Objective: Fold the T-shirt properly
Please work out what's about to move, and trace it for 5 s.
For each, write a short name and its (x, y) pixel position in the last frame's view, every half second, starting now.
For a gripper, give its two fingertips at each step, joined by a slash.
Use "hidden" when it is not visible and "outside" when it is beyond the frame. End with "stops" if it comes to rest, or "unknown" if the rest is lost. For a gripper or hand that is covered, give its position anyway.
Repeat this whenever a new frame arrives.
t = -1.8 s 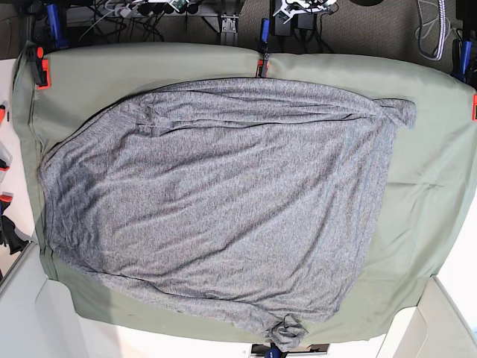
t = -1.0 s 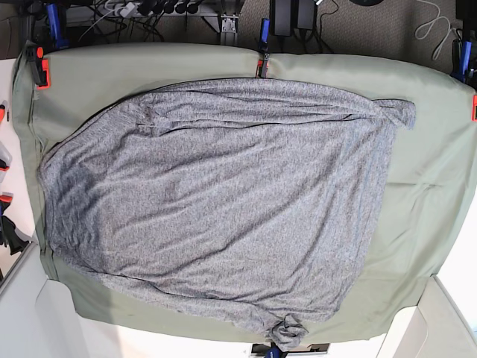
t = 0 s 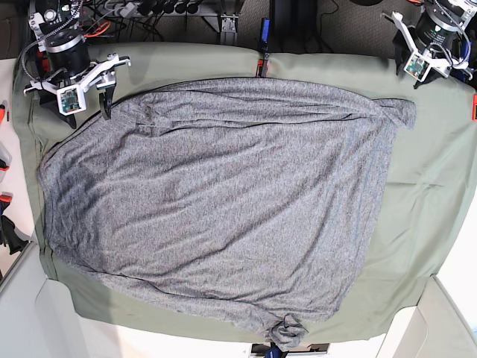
robot's left gripper: (408, 87)/(390, 76) (414, 105)/(391, 99) (408, 110)/(386, 110) (405, 115)/(383, 115) (407, 117)/(385, 116) (408, 118)/(385, 117) (400, 119)/(398, 119) (406, 134)/(404, 133) (406, 132)/(404, 132) (406, 130)/(404, 130) (399, 128)/(397, 128)
robot's right gripper: (105, 131)/(76, 139) (103, 130)/(75, 129) (109, 127)/(82, 123) (100, 138)/(75, 131) (100, 146)/(76, 137) (106, 163)/(82, 153) (107, 164)/(106, 164) (88, 166)/(87, 166) (107, 165)/(77, 153) (112, 174)/(85, 162) (89, 161)/(88, 161)

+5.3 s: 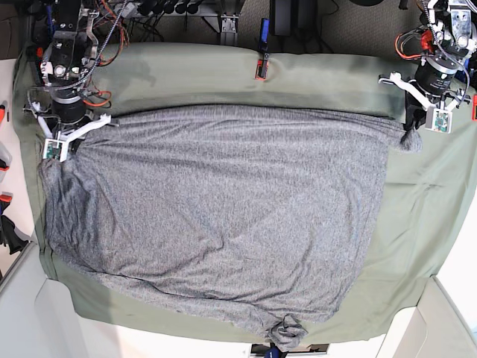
grey long-sleeved T-shirt: (220, 207) (221, 215) (221, 216) (221, 216) (221, 216) (220, 216) (219, 220) (219, 230) (220, 238) stops
robot's left gripper: (405, 134)/(403, 134) (406, 175)/(404, 175) (381, 152)/(366, 148) (386, 126)/(372, 124) (376, 127)/(364, 125) (369, 127)/(368, 127) (395, 139)/(394, 139) (401, 180)/(400, 179) (375, 214)/(373, 214) (387, 228)/(377, 226) (382, 154)/(372, 152)
robot's right gripper: (69, 172)/(67, 171) (68, 198)/(67, 198) (82, 196)/(69, 193) (82, 192)/(67, 189) (83, 185)/(68, 182) (74, 178)/(74, 178) (61, 189)/(61, 189) (71, 225)/(71, 225) (72, 240)/(71, 240) (84, 238)/(61, 230) (61, 182)/(41, 171)

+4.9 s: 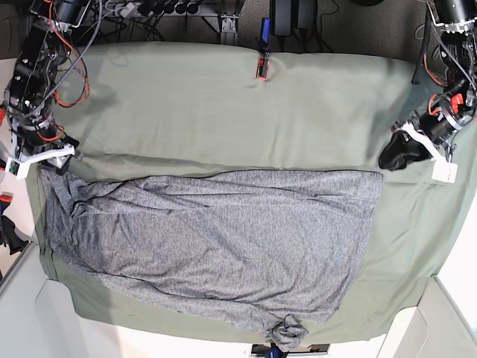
grey long-sleeved T-shirt: (221, 240) (221, 240) (221, 240) (220, 240) (220, 241) (219, 242) (224, 238) (231, 211) (233, 189) (231, 186) (231, 184)
robot's left gripper: (389, 171)/(379, 169) (379, 160)/(369, 158) (389, 165)/(378, 166) (377, 176)/(368, 178) (375, 190)/(368, 195) (373, 197)/(372, 198) (395, 203)/(394, 203) (436, 155)/(435, 155) (431, 128)/(430, 128) (425, 116)/(418, 115) (439, 127)/(423, 124)
robot's right gripper: (59, 195)/(39, 184) (59, 191)/(40, 180) (60, 195)/(42, 183) (65, 199)/(47, 186) (67, 211)/(50, 197) (61, 211)/(59, 210) (59, 205)/(58, 205) (60, 167)/(58, 167) (56, 135)/(54, 135) (59, 135)/(48, 133) (43, 149)/(30, 145)

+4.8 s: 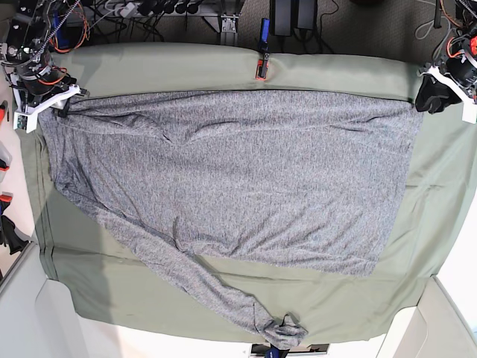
grey long-sleeved T-shirt: (231, 184) (231, 184) (231, 184) (231, 184) (231, 184) (232, 185) (233, 182) (233, 176) (234, 168) stops
robot's left gripper: (429, 114)/(416, 113) (447, 161)/(431, 158) (417, 206)/(400, 202) (409, 247)/(392, 247) (388, 242)/(371, 246) (375, 247)/(371, 248) (390, 263)/(388, 263) (404, 225)/(401, 225) (425, 198)/(423, 197) (432, 203)/(417, 201) (421, 216)/(406, 216)
robot's right gripper: (60, 135)/(46, 132) (29, 202)/(14, 195) (59, 226)/(42, 217) (70, 214)/(53, 207) (71, 212)/(54, 205) (63, 210)/(60, 209) (58, 214)/(57, 213) (56, 190)/(55, 190) (53, 177)/(52, 177) (62, 185)/(45, 181) (63, 212)/(47, 207)

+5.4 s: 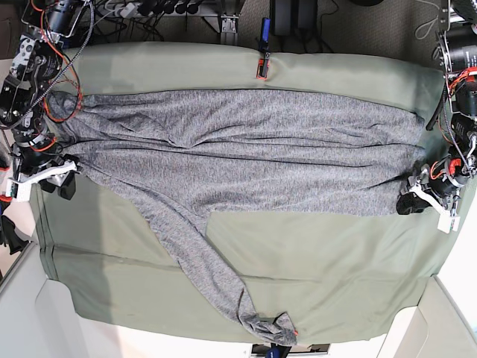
grey long-sleeved T-shirt: (231, 166) (231, 166) (233, 166) (233, 162) (226, 152) (222, 151) (222, 151) (222, 151) (222, 150) stops
robot's left gripper: (410, 216)/(397, 217) (401, 211)/(400, 212) (402, 211)/(401, 211) (413, 212)/(412, 212) (429, 181)/(428, 181) (421, 171)/(411, 168) (419, 172)/(410, 170) (419, 171)/(409, 169) (418, 174)/(409, 172) (442, 187)/(433, 187) (442, 187)/(434, 186)
robot's right gripper: (68, 219)/(52, 213) (143, 240)/(121, 236) (154, 241)/(154, 241) (147, 235)/(146, 235) (132, 201)/(131, 201) (145, 189)/(120, 192) (178, 263)/(153, 266) (207, 258)/(184, 263) (191, 260)/(190, 260) (218, 254)/(217, 254) (241, 232)/(216, 240)

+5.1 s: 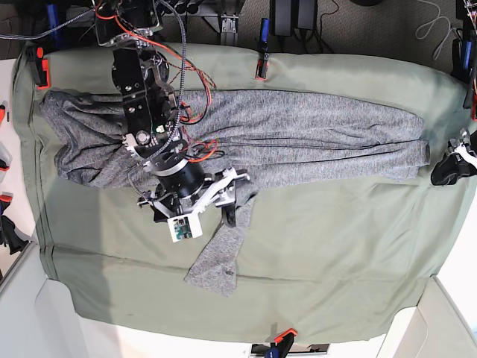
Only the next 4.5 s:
robot's left gripper: (442, 186)/(433, 186) (441, 185)/(432, 184) (439, 184)/(431, 183) (438, 183)/(430, 183) (438, 184)/(430, 184) (441, 189)/(430, 189) (374, 230)/(357, 221) (302, 241)/(284, 232) (282, 236)/(274, 233) (330, 241)/(328, 241)
robot's right gripper: (234, 247)/(201, 255) (230, 274)/(201, 276) (241, 257)/(214, 260) (236, 254)/(222, 256) (277, 239)/(276, 239) (315, 219)/(297, 229) (260, 287)/(236, 298) (122, 225)/(101, 229) (110, 211)/(89, 213) (107, 212)/(86, 215)

